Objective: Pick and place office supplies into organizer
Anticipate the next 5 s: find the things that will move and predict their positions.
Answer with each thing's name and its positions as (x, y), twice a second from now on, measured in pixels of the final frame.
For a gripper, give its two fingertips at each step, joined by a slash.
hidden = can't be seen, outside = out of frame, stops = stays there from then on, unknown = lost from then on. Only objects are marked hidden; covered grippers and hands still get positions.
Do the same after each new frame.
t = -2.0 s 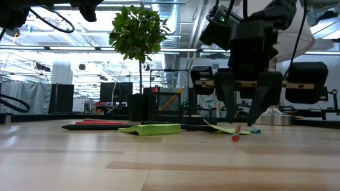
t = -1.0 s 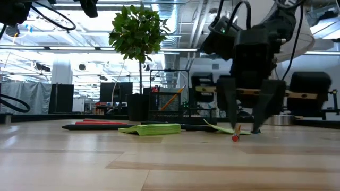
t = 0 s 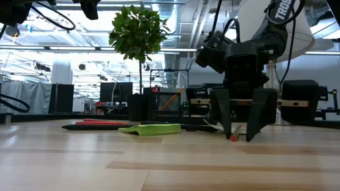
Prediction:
orange pencil: (236, 133) (229, 120) (222, 108) (207, 54) (200, 19) (192, 21) (168, 38) (158, 52) (159, 57) (161, 61) (161, 62)
robot's right gripper: (245, 137)/(228, 136) (226, 140)/(226, 140) (203, 107)/(203, 107) (154, 27)/(154, 27) outside outside (153, 13)/(153, 13) (147, 32)/(147, 32) (151, 36)/(151, 36) (151, 41)/(151, 41) (149, 39)/(149, 39)

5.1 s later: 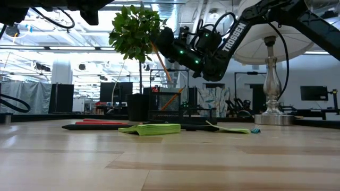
orange pencil: (161, 62) (164, 62) (152, 72) (150, 74) (151, 76) (153, 83) (156, 95) stops
robot's right gripper: (149, 38)/(149, 38) (153, 40)/(153, 40) (143, 50)/(143, 50) (140, 53)/(140, 53) (142, 57)/(142, 57) (141, 58)/(142, 58) (139, 56)/(140, 58) (137, 48)/(138, 50) (138, 23)/(138, 25) (145, 13)/(145, 14) (178, 60)/(177, 61)

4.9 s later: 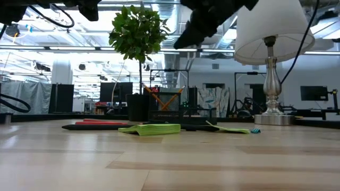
robot's right gripper: (176, 48)/(175, 50) (165, 81)/(165, 82) (160, 111)/(160, 112) (158, 113)/(158, 113) (160, 116)/(161, 116) (160, 116)/(161, 116) (160, 116)/(161, 116) (160, 116)/(161, 116) (157, 111)/(157, 112) (156, 111)/(156, 112) (151, 123)/(152, 123)

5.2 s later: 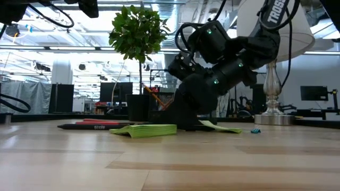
black pen: (176, 126) (176, 126) (172, 124) (174, 117) (172, 92) (169, 58) (169, 21) (172, 7) (176, 6) (171, 21) (161, 45)
yellow-green sticky note: (220, 128) (220, 128) (214, 120) (215, 113) (212, 92) (206, 69) (202, 41) (203, 30) (210, 89) (212, 128) (212, 128)
robot's right gripper: (154, 126)/(154, 126) (155, 131)/(156, 131) (151, 137)/(151, 137) (153, 129)/(153, 129) (151, 95)/(151, 95) (145, 54)/(145, 54) (143, 6)/(143, 6) outside outside (150, 10)/(150, 11) (147, 40)/(147, 40)

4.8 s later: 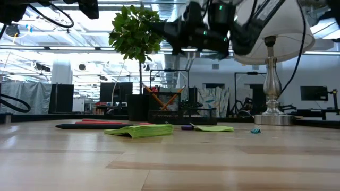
black pen: (165, 36) (155, 57) (158, 68) (157, 72) (155, 76) (153, 81) (153, 80) (153, 79) (158, 96) (160, 101) (160, 101)
robot's right gripper: (151, 28)/(151, 29) (141, 53)/(141, 53) (147, 65)/(147, 65) (145, 71)/(145, 72) (142, 75)/(142, 75) (141, 74)/(142, 75) (141, 72)/(141, 74) (141, 72)/(141, 74) (140, 71)/(142, 74) (135, 52)/(136, 57) (138, 61)/(138, 65)

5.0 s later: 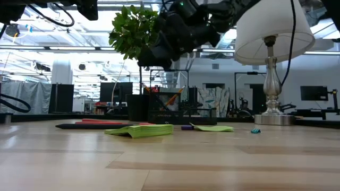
black pen: (95, 126) (95, 126) (94, 126) (93, 126) (94, 126) (95, 126) (107, 115) (136, 89) (153, 77) (166, 70) (180, 62)
robot's right gripper: (138, 61)/(138, 65) (130, 91)/(130, 94) (131, 124)/(131, 125) (129, 125)/(129, 126) (130, 127)/(130, 127) (131, 128)/(131, 128) (139, 123)/(139, 123) (163, 83)/(163, 83) (192, 70)/(192, 70) (203, 72)/(203, 72) (199, 54)/(199, 54)

